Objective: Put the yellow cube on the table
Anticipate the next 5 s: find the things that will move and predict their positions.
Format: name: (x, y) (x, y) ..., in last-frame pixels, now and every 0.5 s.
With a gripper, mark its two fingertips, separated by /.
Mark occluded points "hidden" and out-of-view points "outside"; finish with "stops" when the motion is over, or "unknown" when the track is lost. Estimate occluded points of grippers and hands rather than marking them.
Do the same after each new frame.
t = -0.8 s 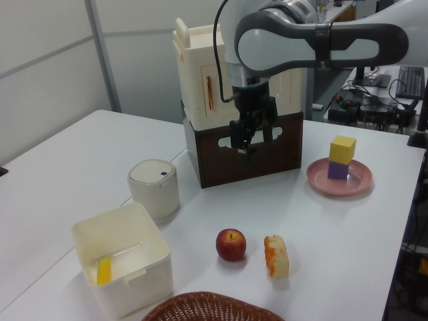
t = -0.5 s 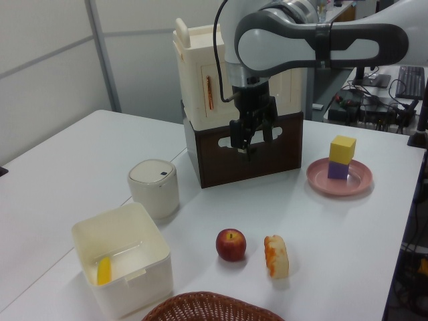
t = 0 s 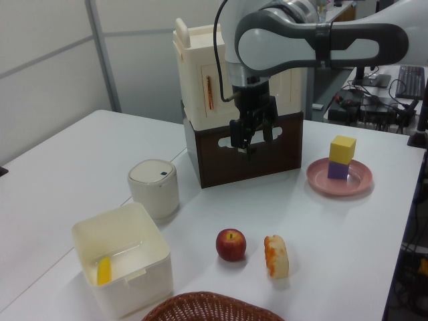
yellow cube: (342, 150) (342, 150) (342, 150) (342, 150) (342, 150) (342, 150) (342, 150) (342, 150) (342, 150) (342, 150) (332, 142)
gripper: (268, 141)/(248, 159) (266, 142)/(246, 160) (259, 156)/(242, 175) (258, 157)/(242, 176) (260, 156)/(244, 175) (297, 127)/(283, 142) (341, 108)/(332, 123) (350, 121)/(342, 136) (347, 135)/(339, 150) (348, 144)/(342, 155) (337, 138)/(332, 148)

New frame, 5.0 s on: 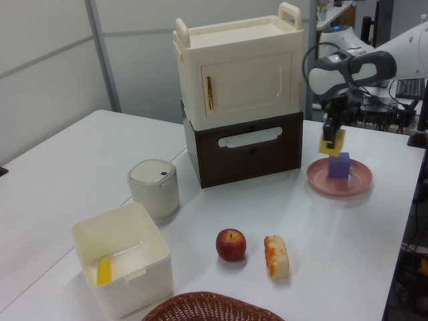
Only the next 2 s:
yellow cube: (332, 142) (275, 168) (247, 203) (231, 217) (228, 217)
gripper: (337, 138)/(332, 148) (284, 161)/(276, 171) (256, 188)/(246, 200) (244, 185)/(229, 203) (237, 166)/(221, 187)

